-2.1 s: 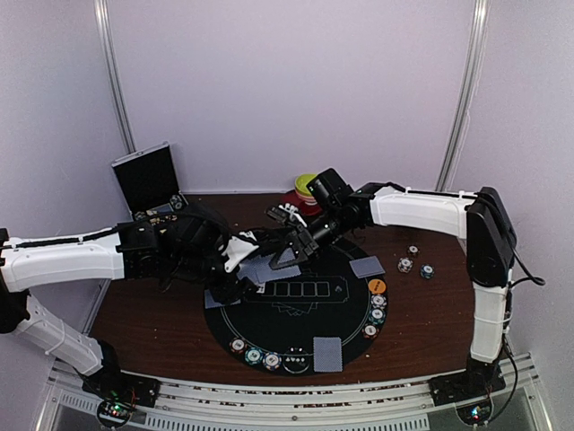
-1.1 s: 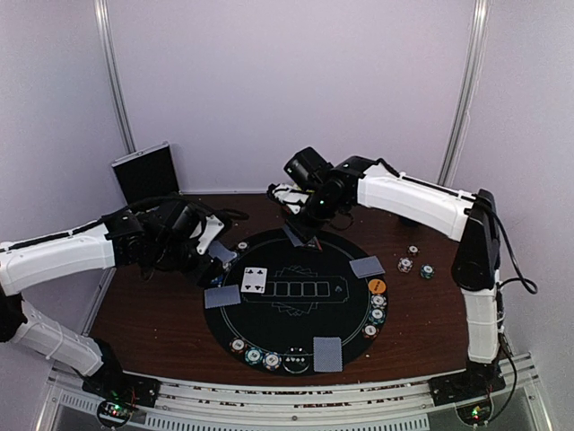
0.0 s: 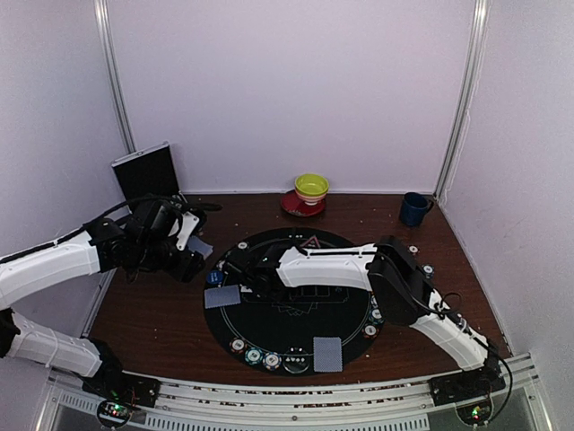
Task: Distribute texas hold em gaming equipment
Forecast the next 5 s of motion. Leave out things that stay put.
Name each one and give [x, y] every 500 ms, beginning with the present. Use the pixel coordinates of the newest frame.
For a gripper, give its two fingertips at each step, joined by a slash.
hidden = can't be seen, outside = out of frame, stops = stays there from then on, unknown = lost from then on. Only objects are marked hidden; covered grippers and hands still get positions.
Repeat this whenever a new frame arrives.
blue-backed card deck: [198, 249] [197, 247] [196, 247] [196, 247] [196, 246] [196, 246] [198, 247] [209, 254] [236, 258] [256, 263] [259, 267]
robot's left gripper: [184, 253]/[203, 265] [182, 252]/[201, 264] [182, 252]/[201, 264] [181, 251]/[200, 263] [181, 251]/[201, 263] [181, 251]/[201, 263] [183, 252]/[202, 264] [199, 259]/[216, 273] [241, 261]/[255, 282] [248, 262]/[261, 283] [251, 263]/[264, 285]
robot's right gripper: [282, 275]/[282, 271] [273, 282]/[274, 272] [270, 290]/[271, 272] [274, 298]/[274, 277] [278, 295]/[278, 274] [285, 291]/[285, 269] [289, 291]/[292, 261] [284, 239]/[305, 216] [279, 253]/[292, 252] [274, 241]/[280, 249] [260, 253]/[266, 260]

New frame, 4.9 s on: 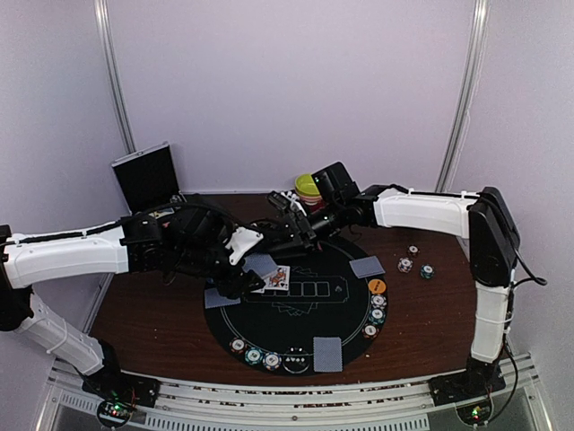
blue-backed card deck: [258, 267] [260, 268] [260, 268] [260, 268] [258, 269] [257, 273] [256, 272] [253, 270] [247, 268] [241, 265] [223, 259]
blue-backed face card: hidden [262, 267] [263, 267] [264, 267] [265, 266] [270, 268] [272, 268] [278, 263] [296, 249] [314, 235] [316, 239]
robot's left gripper: [250, 264]/[263, 285] [253, 264]/[266, 286] [253, 265]/[266, 287] [254, 265]/[266, 287] [253, 265]/[265, 287] [249, 269]/[261, 291] [249, 269]/[261, 291] [248, 267]/[261, 289] [250, 263]/[262, 285] [237, 264]/[251, 286] [206, 262]/[223, 278]
robot's right gripper: [263, 250]/[269, 257] [255, 256]/[261, 262] [252, 257]/[259, 263] [250, 262]/[256, 268] [253, 270]/[259, 273] [265, 271]/[269, 273] [269, 270]/[273, 272] [275, 269]/[278, 270] [283, 260]/[283, 260] [318, 226]/[318, 226] [319, 245]/[319, 245]

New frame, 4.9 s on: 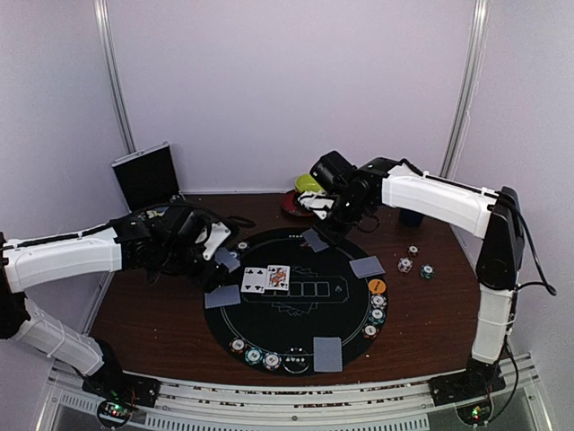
blue-backed card deck: [225, 260] [218, 258] [213, 257] [213, 257] [213, 256] [213, 255] stops
blue-backed face card: [316, 239] hidden hidden hidden hidden hidden hidden hidden [300, 280] stops
robot's left gripper: [212, 261]/[229, 278] [201, 261]/[219, 276] [200, 258]/[218, 273] stops
robot's right gripper: [323, 238]/[323, 238] [320, 263]/[320, 263] [309, 271]/[309, 269] [303, 274]/[303, 273] [302, 280]/[302, 280] [300, 286]/[300, 280] [300, 295]/[300, 281] [308, 288]/[308, 261] [300, 231]/[322, 204] [299, 232]/[326, 216] [296, 239]/[323, 227]

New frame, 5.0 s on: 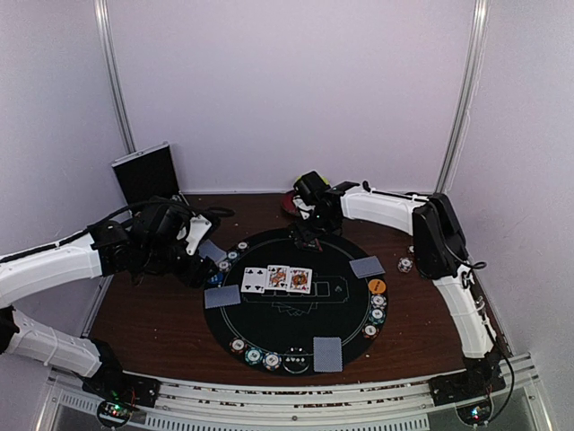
robot's right gripper: [296, 241]/[323, 228] [297, 249]/[320, 238] [299, 248]/[320, 240] [302, 246]/[318, 239] [286, 247]/[301, 238] [249, 257]/[263, 246] [236, 272]/[252, 262] [226, 274]/[241, 264] [226, 281]/[241, 270] stops

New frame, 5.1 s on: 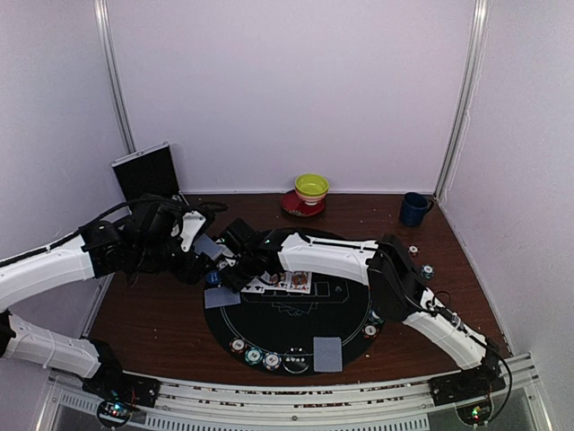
blue-backed card deck: [207, 248] [207, 248] [207, 248] [207, 247] [212, 244] [232, 247] [247, 252] [257, 258] stops
robot's left gripper: [194, 251]/[213, 265] [194, 251]/[213, 265] [194, 250]/[213, 265] [194, 251]/[213, 265] [197, 248]/[215, 262] [213, 251]/[231, 266] [241, 257]/[256, 276] [246, 257]/[261, 277] [246, 258]/[260, 278] [245, 262]/[259, 281] [245, 263]/[259, 282]
robot's right gripper: [226, 283]/[241, 270] [221, 288]/[240, 272] [221, 294]/[241, 278] [219, 291]/[240, 274] [242, 231]/[269, 211] [275, 232]/[299, 219] [269, 233]/[281, 233] [256, 255]/[265, 260] [253, 259]/[262, 262] [258, 260]/[264, 261] [258, 262]/[268, 264]

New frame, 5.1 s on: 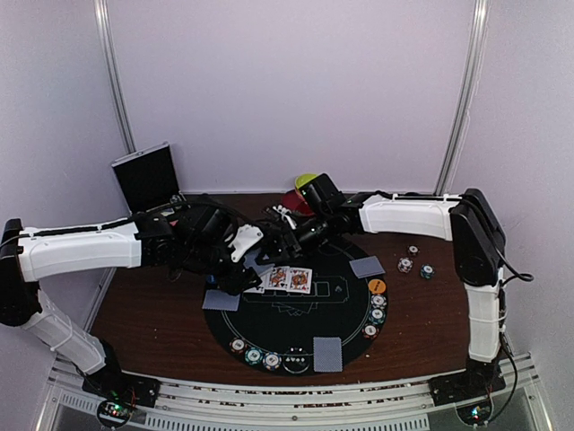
blue-backed playing card: [258, 261] [261, 265] [263, 267] [266, 266] [269, 264] [272, 262] [287, 261] [315, 267] [326, 285] stops
robot's right gripper: [257, 263]/[266, 266] [249, 273]/[256, 277] [255, 270]/[260, 273] [260, 268]/[265, 270] [269, 259]/[275, 261] [274, 257]/[275, 258] [290, 245]/[290, 245] [319, 260]/[319, 260] [326, 279]/[326, 279] stops

